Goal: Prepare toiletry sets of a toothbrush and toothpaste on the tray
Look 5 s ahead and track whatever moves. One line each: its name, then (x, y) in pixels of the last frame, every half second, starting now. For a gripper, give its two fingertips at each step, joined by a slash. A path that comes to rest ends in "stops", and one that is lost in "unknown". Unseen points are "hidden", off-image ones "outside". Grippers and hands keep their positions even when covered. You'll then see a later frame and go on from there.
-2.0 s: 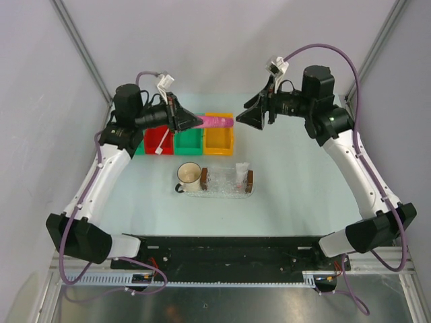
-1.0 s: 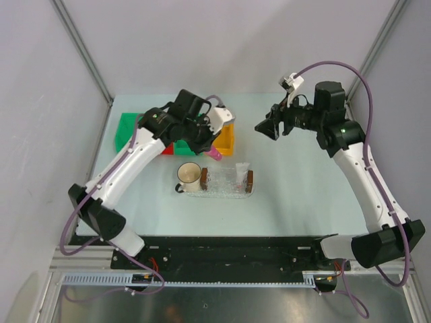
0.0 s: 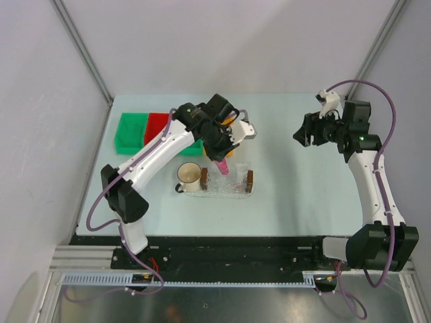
pink toothpaste tube: (222, 166) (224, 168) (226, 169) (226, 170) (226, 171) stops
robot's left gripper: (221, 158)/(222, 160) (223, 161)/(224, 162) (226, 162)/(226, 163) (226, 163)/(227, 165) (226, 164)/(226, 165) (226, 164)/(227, 166) (227, 166)/(228, 168) (228, 169)/(229, 170) (228, 169)/(229, 171) (228, 168)/(230, 173) (228, 164)/(231, 173)

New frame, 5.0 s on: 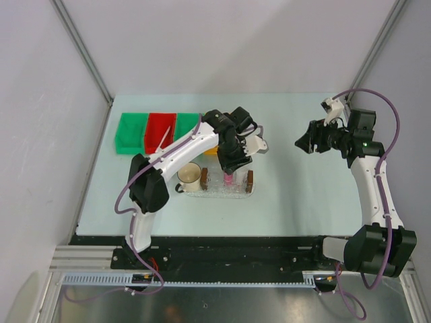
white toothbrush: (163, 140) (163, 140) (163, 140) (163, 140) (163, 140) (163, 140) (163, 140) (163, 140) (162, 140) (160, 136) (161, 127)
robot's left gripper: (228, 165)/(231, 174) (228, 154)/(231, 165) (207, 132)/(214, 146) (158, 120)/(169, 127) (153, 131)/(163, 136) (157, 138)/(165, 141) (158, 140)/(164, 143) (160, 142)/(163, 144) (161, 143)/(162, 143) (158, 139)/(158, 139) (151, 123)/(151, 123)
robot's right gripper: (296, 143)/(307, 139) (296, 143)/(307, 139) (293, 141)/(305, 137) (282, 141)/(294, 136) (283, 142)/(295, 136) (283, 142)/(295, 137) (283, 142)/(295, 137) (283, 142)/(295, 137) (283, 143)/(295, 138) (283, 143)/(294, 138) (279, 144)/(290, 137)

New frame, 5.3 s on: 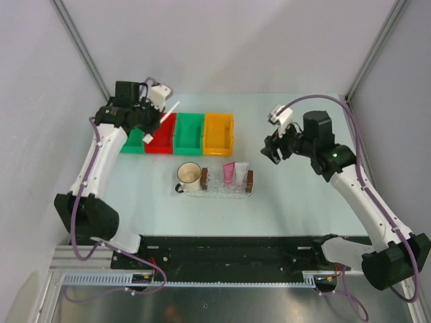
white toothbrush: (162, 122) (186, 143) (206, 161) (206, 162) (211, 156) (235, 121) (237, 112) (231, 121) (231, 125) (223, 124) (208, 136)
robot's left gripper: (160, 126)/(160, 126) (199, 150)/(199, 150) (210, 162)/(210, 162) (210, 165)/(210, 165) (204, 134)/(211, 154) (194, 106)/(205, 126) (205, 101)/(216, 120) (230, 110)/(235, 127) (236, 118)/(236, 119) (234, 119)/(234, 119) (210, 126)/(210, 126)
robot's right gripper: (261, 151)/(272, 137) (241, 154)/(248, 135) (229, 161)/(231, 143) (230, 157)/(229, 155) (231, 151)/(232, 150) (249, 133)/(249, 132) (242, 130)/(242, 129) (232, 141)/(232, 139) (230, 143)/(231, 142) (229, 149)/(233, 136) (251, 134)/(259, 123)

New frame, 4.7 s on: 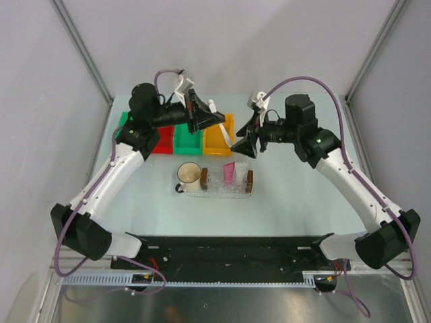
white toothbrush: (220, 124) (203, 141) (205, 151) (211, 155) (214, 162) (215, 163) (216, 165) (216, 167) (216, 168) (217, 167) (220, 166)
robot's left gripper: (225, 117)/(225, 117) (207, 137)/(207, 137) (210, 147)/(210, 147) (216, 151)/(216, 151) (220, 158)/(220, 158) (220, 160)/(220, 160) (220, 162)/(220, 162) (221, 163)/(221, 163) (221, 164)/(221, 164) (221, 164)/(221, 164) (219, 162)/(222, 168)
robot's right gripper: (231, 148)/(237, 134) (264, 130)/(273, 120) (269, 134)/(278, 125) (269, 136)/(278, 127) stops

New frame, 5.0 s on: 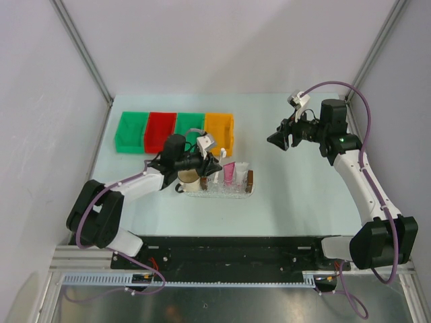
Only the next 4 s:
robot's left gripper: (219, 162)/(222, 168) (216, 161)/(222, 170) (209, 153)/(217, 163) (180, 134)/(192, 145) (149, 125)/(167, 130) (141, 127)/(160, 128) (138, 125)/(158, 126) (134, 125)/(157, 127) (134, 123)/(158, 126)
robot's right gripper: (268, 138)/(277, 129) (268, 139)/(277, 129) (268, 139)/(277, 129) (270, 136)/(282, 126) (273, 134)/(290, 123) (280, 131)/(301, 125) (285, 123)/(307, 119) (288, 122)/(312, 117) (290, 122)/(314, 117)

